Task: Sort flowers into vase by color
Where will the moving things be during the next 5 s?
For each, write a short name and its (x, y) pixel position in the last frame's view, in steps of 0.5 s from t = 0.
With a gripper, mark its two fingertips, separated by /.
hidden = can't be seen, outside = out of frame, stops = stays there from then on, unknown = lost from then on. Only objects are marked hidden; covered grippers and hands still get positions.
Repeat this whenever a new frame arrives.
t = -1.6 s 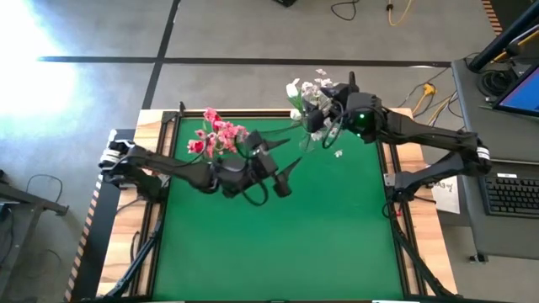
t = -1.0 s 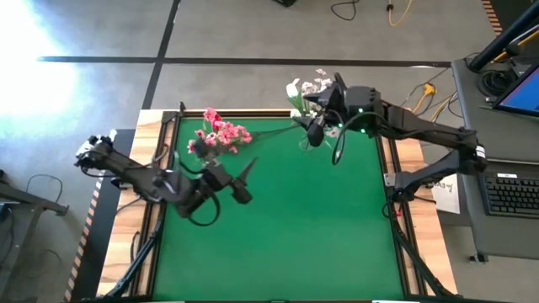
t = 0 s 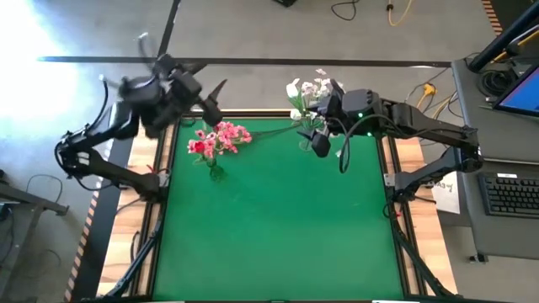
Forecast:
robot's left gripper: (208, 61)/(223, 78) (217, 59)/(222, 75) (221, 51)/(226, 64) (228, 45)/(236, 55) (248, 61)/(255, 70) (251, 78)/(258, 88) (259, 90)/(265, 100) (258, 94)/(264, 105) (260, 101)/(265, 112) (262, 96)/(268, 108) (258, 74)/(264, 89)

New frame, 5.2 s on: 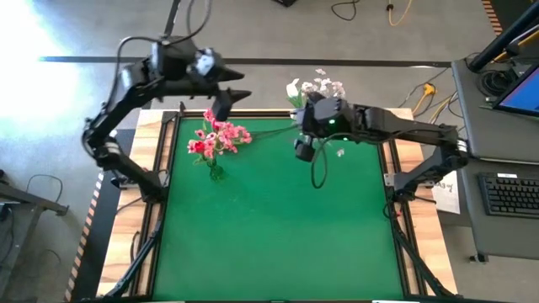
robot's left gripper: (243, 77)/(249, 93) (211, 104)/(217, 118) (178, 103)/(182, 116) (162, 101)/(165, 115) stops
robot's right gripper: (285, 138)/(291, 115) (274, 128)/(279, 104) (263, 129)/(264, 107) (260, 129)/(263, 108) (257, 137)/(259, 117) (256, 135)/(260, 116) (258, 132)/(265, 114) (256, 136)/(262, 118) (258, 140)/(262, 122) (257, 142)/(261, 124) (253, 148)/(256, 131)

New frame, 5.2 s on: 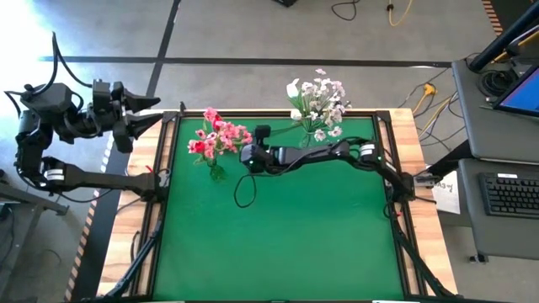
robot's right gripper: (251, 148)/(253, 132) (248, 145)/(249, 128) (250, 143)/(251, 126) (249, 145)/(250, 128) (247, 142)/(248, 127) (245, 144)/(246, 133) (246, 145)/(246, 139) (247, 142)/(247, 140) (240, 133)/(240, 133) (237, 121)/(237, 121) (239, 120)/(239, 120)

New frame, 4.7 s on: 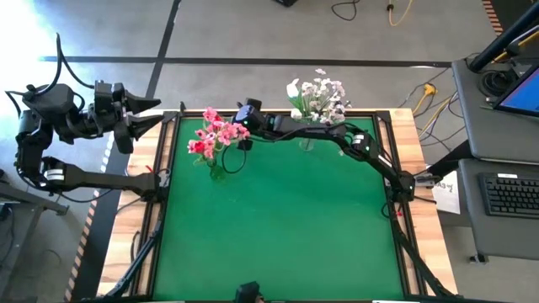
pink flower bunch: (246, 130) (247, 128) (249, 125) (250, 124) (249, 125) (246, 127) (244, 127) (243, 117) (242, 102) (240, 86) (230, 72)
robot's right gripper: (238, 121)/(238, 121) (240, 118)/(240, 118) (247, 112)/(247, 112) (253, 107)/(253, 107) (257, 104)/(257, 104) (253, 109)/(253, 109) (248, 108)/(248, 108) (250, 99)/(250, 99) (254, 90)/(254, 90) (257, 75)/(257, 75) (251, 60)/(251, 60)

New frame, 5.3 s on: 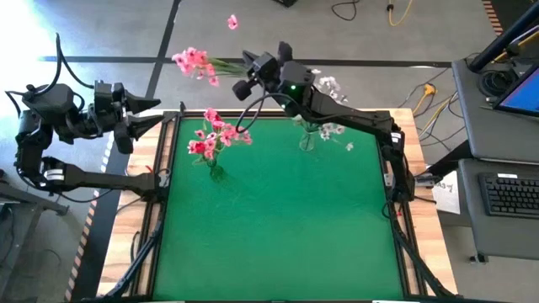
pink flower bunch: (224, 64) (239, 66) (232, 62) (231, 72) (235, 91) (253, 133) (258, 153) (273, 148) (290, 166) (280, 193) (253, 223)
robot's left gripper: (162, 104)/(166, 118) (162, 103)/(166, 118) (164, 104)/(167, 119) (184, 108)/(188, 123) (175, 102)/(179, 117) stops
robot's right gripper: (245, 53)/(245, 53) (245, 43)/(245, 43) (244, 48)/(244, 48) (246, 40)/(246, 40) (254, 62)/(254, 62) (269, 130)/(269, 130) (276, 160)/(276, 160) (282, 137)/(282, 137) (307, 146)/(307, 146) (284, 182)/(284, 182) (273, 200)/(272, 195)

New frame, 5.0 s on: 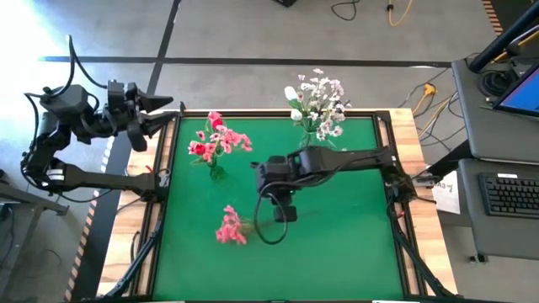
pink flower bunch: (253, 223) (253, 226) (253, 229) (253, 232) (253, 234) (251, 229) (251, 216) (264, 202) (286, 189) (282, 194) (256, 210)
robot's left gripper: (175, 101)/(178, 115) (178, 105)/(182, 118) (179, 105)/(183, 118) (176, 95)/(178, 107) (182, 98)/(185, 110) (186, 98)/(190, 111) (193, 108)/(195, 122) (208, 134)/(199, 153) (240, 180)/(240, 203) (258, 193)/(260, 216) (263, 193)/(265, 214)
robot's right gripper: (273, 200)/(272, 195) (265, 218)/(263, 208) (269, 229)/(267, 219) (270, 235)/(269, 223) (268, 236)/(267, 227) (267, 230)/(267, 229) (260, 222)/(260, 221) (274, 205)/(274, 204) (278, 197)/(277, 195) (271, 203)/(271, 202) (251, 213)/(250, 212)

